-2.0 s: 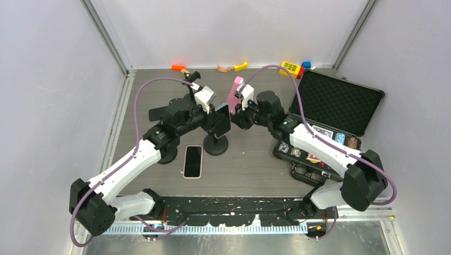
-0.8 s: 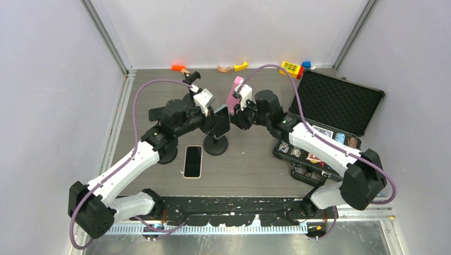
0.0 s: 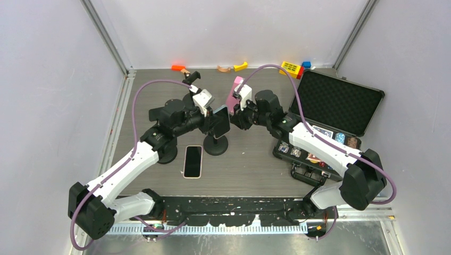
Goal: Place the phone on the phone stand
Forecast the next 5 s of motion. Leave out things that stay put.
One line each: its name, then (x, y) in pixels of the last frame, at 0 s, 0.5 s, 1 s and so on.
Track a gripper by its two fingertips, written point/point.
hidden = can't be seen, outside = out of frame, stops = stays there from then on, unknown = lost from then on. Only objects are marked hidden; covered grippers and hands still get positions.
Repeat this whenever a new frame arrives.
dark phone with blue-grey edge: (221, 122) (221, 122) (221, 122) (221, 122) (221, 123) (221, 123) (220, 122) (215, 119) (211, 116) (206, 114) (204, 111)
black round-base phone stand: (216, 138) (216, 138) (216, 138) (216, 139) (216, 139) (216, 139) (216, 138) (212, 136) (208, 133) (204, 130) (202, 129)
robot's left gripper: (218, 116)/(220, 117) (218, 116)/(220, 117) (218, 116)/(220, 117) (218, 116)/(220, 118) (218, 116)/(220, 118) (219, 117)/(221, 118) (219, 116)/(220, 118) (209, 110)/(211, 111) (205, 113)/(210, 117) (201, 112)/(209, 119) (195, 112)/(207, 121)
robot's right gripper: (232, 119)/(234, 118) (232, 120)/(234, 117) (232, 120)/(235, 116) (232, 121)/(236, 117) (232, 121)/(236, 117) (233, 121)/(236, 116) (232, 122)/(236, 117) (241, 129)/(245, 125) (241, 129)/(245, 125) (237, 125)/(240, 120) (237, 128)/(241, 123)

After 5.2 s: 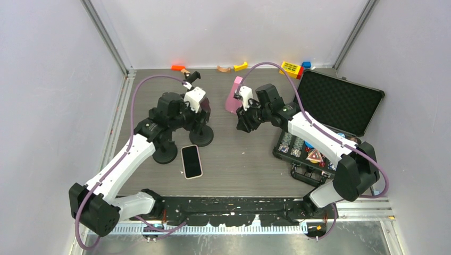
dark phone with blue-grey edge: (203, 110) (204, 107) (209, 106) (218, 100) (223, 96) stops
black round-base phone stand: (202, 128) (202, 126) (204, 122) (214, 118) (220, 113) (221, 111) stops
robot's left gripper: (193, 113)/(205, 122) (195, 100)/(207, 106) (205, 103)/(207, 104) (214, 96)/(216, 97) (223, 89)/(224, 90) (223, 89)/(223, 91) (223, 89)/(224, 90) (225, 89)/(225, 90) (220, 77)/(223, 94) (188, 86)/(200, 105) (155, 120)/(165, 139)
robot's right gripper: (237, 128)/(241, 124) (237, 129)/(241, 124) (238, 130)/(241, 125) (243, 125)/(247, 121) stops

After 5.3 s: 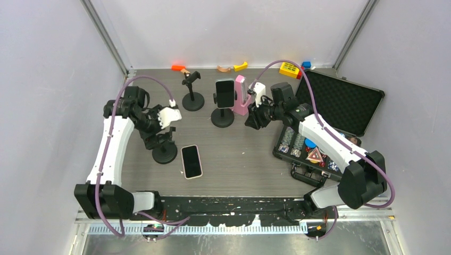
black round-base phone stand: (165, 147) (165, 147) (169, 133) (202, 144) (230, 158) (232, 157) (230, 155) (230, 156) (230, 155) (231, 153) (232, 150)
robot's left gripper: (155, 128)/(161, 146) (162, 136)/(164, 143) (163, 126)/(163, 127) (196, 132)/(196, 133) (232, 153)/(231, 153) (232, 147)/(232, 148) (235, 137)/(225, 152) (229, 137)/(228, 154) (229, 141)/(231, 148) (232, 142)/(232, 147) (236, 134)/(235, 146)
robot's right gripper: (246, 124)/(250, 119) (246, 124)/(250, 119) (246, 123)/(250, 119) (246, 123)/(253, 117) (252, 132)/(264, 120) (256, 132)/(268, 121) (256, 134)/(267, 123) stops

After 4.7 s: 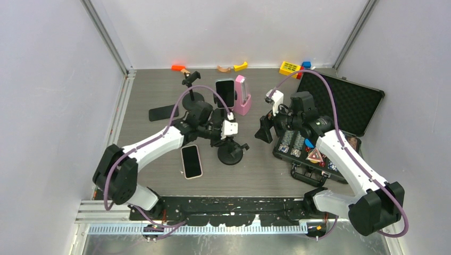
robot's left gripper: (233, 139)/(233, 144) (235, 130)/(234, 148) (198, 124)/(208, 143) (186, 142)/(200, 154) (182, 143)/(199, 151) (180, 145)/(198, 149) (179, 148)/(197, 148) (179, 150)/(198, 149) (180, 150)/(199, 148) (187, 150)/(205, 151) (191, 147)/(208, 155)

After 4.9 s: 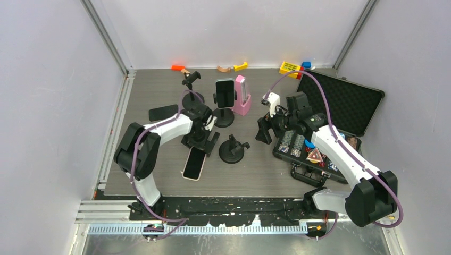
phone with pale pink case: (195, 163) (194, 163) (194, 161) (193, 157) (193, 156) (193, 156) (193, 156) (193, 156) (192, 156) (192, 147) (197, 138)
robot's left gripper: (191, 148)/(209, 155) (191, 147)/(205, 154) (192, 145)/(206, 152) (197, 141)/(208, 151) (193, 136)/(206, 150) (187, 144)/(201, 158) (188, 147)/(202, 159) (186, 149)/(200, 161) (187, 151)/(198, 161) (187, 140)/(198, 152) (191, 130)/(201, 144)
robot's right gripper: (257, 138)/(268, 127) (257, 138)/(268, 127) (257, 139)/(267, 127) (257, 139)/(267, 127) (257, 139)/(267, 127) (257, 139)/(267, 127) (257, 139)/(267, 127) (257, 139)/(267, 128) (257, 139)/(267, 128) (251, 127)/(262, 116) (230, 117)/(239, 108)

